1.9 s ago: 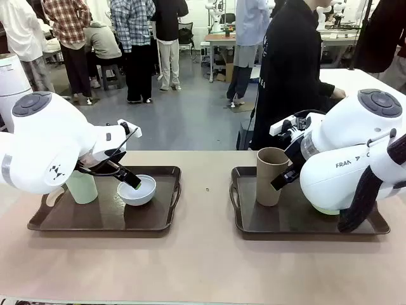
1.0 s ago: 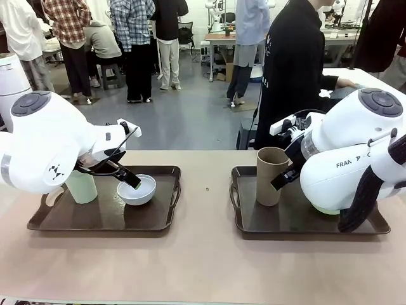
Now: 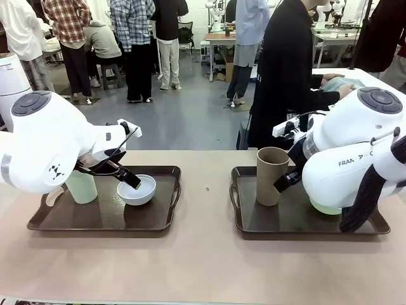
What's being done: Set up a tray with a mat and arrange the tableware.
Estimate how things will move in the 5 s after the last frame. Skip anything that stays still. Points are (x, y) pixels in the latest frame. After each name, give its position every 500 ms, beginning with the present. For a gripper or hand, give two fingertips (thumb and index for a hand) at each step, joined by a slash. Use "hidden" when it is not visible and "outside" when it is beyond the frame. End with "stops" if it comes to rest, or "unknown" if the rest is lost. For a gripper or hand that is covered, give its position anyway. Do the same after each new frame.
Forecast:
light blue cloth mat: (344, 88) (334, 94) (317, 96) (286, 105) (242, 111) (210, 112) (187, 111) (155, 109) (133, 117) (125, 126) (116, 132)
hand on the left: (353, 85)/(357, 90) (330, 88)/(329, 95) (308, 93)/(309, 99) (272, 99)/(271, 106) (230, 103)/(228, 106) (205, 103)/(205, 102) (185, 101)/(189, 101) (152, 101)/(157, 100) (129, 109)/(133, 107) (119, 117)/(123, 115) (105, 123)/(108, 121)
hand on the right: (335, 77)/(344, 76) (319, 86)/(325, 88) (317, 87)/(322, 90) (295, 96)/(293, 98) (258, 107)/(258, 112) (224, 113)/(226, 120) (198, 114)/(199, 122) (167, 110)/(168, 117) (148, 115)/(150, 123) (145, 122)/(149, 130) (137, 127)/(143, 135)
robot's left gripper: (136, 186)/(117, 173) (110, 185)/(90, 171) (101, 201)/(82, 190) (76, 145)/(65, 155) (76, 111)/(80, 134) (99, 126)/(107, 153) (87, 138)/(92, 163) stops
robot's right gripper: (301, 176)/(278, 189) (360, 180)/(326, 190) (367, 192)/(333, 201) (360, 179)/(346, 169) (352, 177)/(353, 160) (350, 172)/(378, 137) (349, 169)/(380, 136) (351, 169)/(382, 136) (351, 169)/(382, 136) (356, 160)/(386, 126) (352, 163)/(381, 129)

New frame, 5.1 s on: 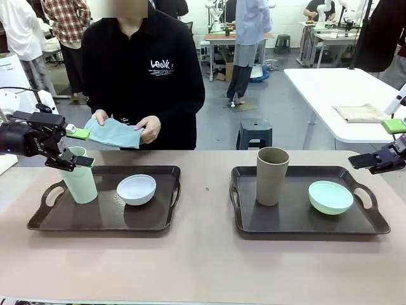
light blue cloth mat: (114, 133) (107, 136) (107, 133) (115, 127) (122, 123) (129, 120) (136, 117) (140, 117) (136, 118) stops
hand on the left: (101, 124)/(105, 122) (96, 126)/(98, 124) (96, 124)/(99, 122) (105, 119)/(106, 118) (113, 112)/(113, 113) (120, 103)/(120, 107) (128, 95)/(126, 101) (135, 89)/(130, 98) (135, 88)/(132, 98) (128, 94)/(131, 103) (115, 94)/(113, 101)
hand on the right: (135, 128)/(141, 135) (127, 130)/(133, 138) (129, 127)/(134, 134) (140, 120)/(142, 127) (143, 110)/(145, 118) (140, 99)/(145, 108) (137, 87)/(145, 97) (136, 84)/(147, 93) (142, 90)/(145, 97) (149, 94)/(147, 102) (159, 89)/(161, 95)
robot's left gripper: (88, 137)/(92, 163) (88, 137)/(92, 163) (88, 137)/(92, 163) (88, 137)/(92, 163) (87, 135)/(90, 158) (52, 115)/(43, 118) (54, 117)/(45, 119) (20, 125)/(23, 120) (18, 126)/(22, 121) (23, 141)/(43, 130) (29, 153)/(49, 143)
robot's right gripper: (352, 163)/(381, 129) (352, 163)/(381, 129) (352, 163)/(381, 129) (352, 163)/(381, 129) (350, 155)/(374, 120) (260, 67)/(243, 25) (261, 72)/(237, 37) (239, 110)/(193, 105) (235, 105)/(191, 99) (193, 133)/(152, 139) (171, 139)/(134, 147)

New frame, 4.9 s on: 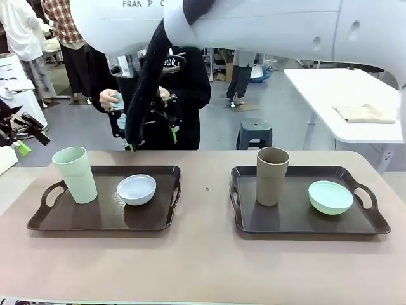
pale green cup: (76, 175) (76, 175) (76, 175) (76, 175) (76, 175) (76, 175) (76, 175) (76, 175) (80, 176) (79, 176) (68, 171)
pale blue bowl: (136, 189) (136, 189) (136, 189) (136, 189) (136, 189) (136, 189) (136, 189) (136, 189) (136, 189) (134, 189) (128, 183)
light blue cloth mat: (135, 118) (134, 118) (134, 110) (133, 104) (136, 107) (142, 112) (145, 113) (141, 116) (134, 118) (135, 112) (131, 96)
hand on the left: (119, 93)/(118, 101) (103, 95)/(95, 102) (91, 80)/(90, 85) (94, 66)/(95, 71) (111, 63)/(111, 70) (119, 71)/(119, 77) (122, 73)/(121, 79) (116, 80)/(115, 85) (110, 88)/(108, 91) (89, 75)/(89, 79) (72, 50)/(74, 56)
hand on the right: (156, 90)/(159, 96) (169, 87)/(173, 93) (176, 99)/(180, 105) (179, 114)/(181, 121) outside outside outside (160, 87)/(164, 92) (166, 85)/(169, 88) (179, 68)/(178, 72) (181, 44)/(180, 50)
robot's left gripper: (29, 153)/(48, 143) (31, 148)/(50, 137) (21, 153)/(41, 139) (30, 178)/(52, 161) (33, 178)/(55, 161) (42, 175)/(61, 159) (61, 181)/(78, 164) (68, 187)/(86, 170) (83, 183)/(88, 178) (76, 185)/(88, 175) (69, 187)/(86, 172)
robot's right gripper: (174, 140)/(137, 148) (172, 140)/(135, 148) (157, 147)/(121, 151) (164, 163)/(131, 168) (166, 164)/(133, 168) (171, 171)/(141, 174) (167, 178)/(139, 182) (165, 183)/(136, 186) (156, 188)/(149, 189) (155, 188)/(150, 188) (152, 184)/(150, 185)

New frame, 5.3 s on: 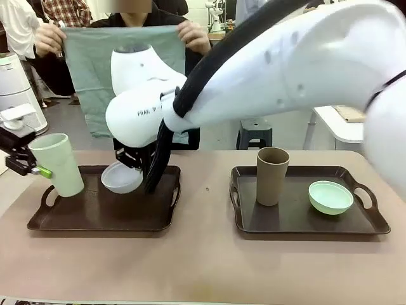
pale green cup: (58, 165) (45, 154) (32, 144) (24, 137) (23, 137) (23, 137) (23, 137) (23, 137) (23, 137) (29, 140) (46, 149)
pale blue bowl: (122, 177) (120, 172) (118, 166) (117, 162) (116, 162) (116, 162) (115, 161) (115, 161) (115, 161) (118, 163) (125, 166)
light blue cloth mat: (127, 83) (115, 123) (103, 163) (97, 191) (99, 200) (101, 209) stops
hand on the left: (63, 30)/(65, 37) (46, 86)/(45, 94) (28, 141)/(25, 151) (25, 173)/(20, 184) (44, 169)/(39, 179) (64, 166)/(58, 174) (74, 163)/(67, 167) (80, 156)/(74, 159) (96, 144)/(93, 149) (111, 136)/(110, 141) outside
hand on the right: (178, 27)/(179, 34) (177, 82)/(176, 92) (176, 138)/(173, 150) (177, 170)/(173, 182) (180, 167)/(177, 177) (183, 164)/(181, 172) (186, 160)/(183, 167) (189, 152)/(187, 159) (194, 142)/(192, 150) (194, 139)/(192, 147) outside
robot's left gripper: (52, 177)/(72, 162) (14, 153)/(42, 134) (11, 150)/(39, 132) (12, 151)/(40, 133) (12, 151)/(40, 133) (12, 151)/(40, 133) (12, 151)/(40, 133) (12, 151)/(40, 133) (12, 151)/(40, 133) (13, 151)/(41, 133) (51, 169)/(76, 152)
robot's right gripper: (145, 174)/(143, 174) (142, 158)/(141, 159) (144, 159)/(142, 159) (143, 159)/(141, 159) (142, 159)/(140, 159) (142, 159)/(140, 159) (142, 159)/(140, 159) (142, 159)/(140, 159) (142, 159)/(140, 159) (143, 159)/(141, 159) (155, 167)/(153, 168)

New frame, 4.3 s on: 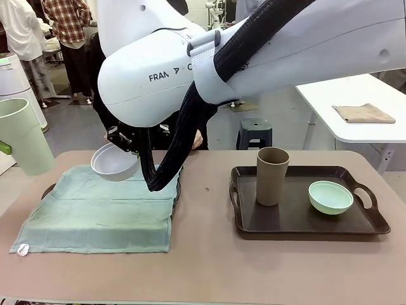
pale green cup: (23, 137) (39, 145) (56, 154) (70, 162) (79, 174) (80, 176) stops
pale blue bowl: (115, 161) (123, 165) (130, 168) (135, 179) (135, 188) (135, 191) stops
hand on the left: (111, 136)/(110, 141) outside outside outside outside outside (322, 124)/(320, 128) (343, 114)/(343, 119) (364, 107)/(365, 115) (372, 110)/(372, 118) (363, 108)/(362, 116)
hand on the right: (194, 139)/(192, 147) outside outside outside outside outside outside outside outside (360, 99)/(368, 98) (360, 101)/(368, 101)
robot's left gripper: (12, 151)/(40, 133) (35, 161)/(61, 143) (54, 171)/(78, 153) (64, 175)/(84, 157) (73, 187)/(93, 170) (75, 189)/(93, 172) (73, 191)/(93, 173) (68, 186)/(83, 169) (32, 184)/(49, 170) (17, 140)/(31, 127) (54, 149)/(48, 134)
robot's right gripper: (142, 159)/(140, 159) (151, 162)/(150, 162) (154, 168)/(153, 168) (155, 178)/(154, 179) (155, 185)/(153, 185) (155, 188)/(153, 188) (158, 186)/(148, 188) (165, 181)/(144, 183) (169, 166)/(142, 168) (190, 149)/(158, 153) (222, 146)/(189, 153)

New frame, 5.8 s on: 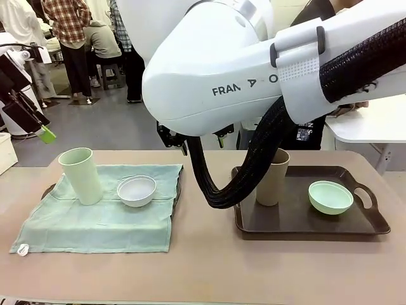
beige cloth mat: (348, 105) hidden hidden (325, 104) (318, 107) (304, 116) (295, 126) (295, 132) stops
hand on the left: (349, 105)/(346, 111) outside outside (321, 103)/(320, 109) (314, 104)/(311, 111) (294, 108)/(288, 118) (282, 112)/(275, 121) (281, 117)/(273, 125) (280, 117)/(271, 124) stops
hand on the right: (360, 105)/(367, 105) outside outside outside (318, 100)/(322, 106) (314, 107)/(320, 109) (308, 115)/(317, 117) (315, 123)/(321, 126) (316, 123)/(325, 128) stops
robot's left gripper: (51, 140)/(47, 126) (55, 146)/(43, 132) (58, 152)/(37, 133) (59, 133)/(50, 130) (56, 127)/(51, 131) (3, 103)/(18, 134) (24, 115)/(34, 146) (14, 110)/(26, 142) stops
robot's right gripper: (219, 144)/(186, 151) (223, 147)/(189, 146) (264, 162)/(228, 158) (285, 134)/(261, 112) (285, 134)/(266, 109) (355, 139)/(388, 103) (391, 130)/outside (383, 135)/outside (392, 148)/outside stops

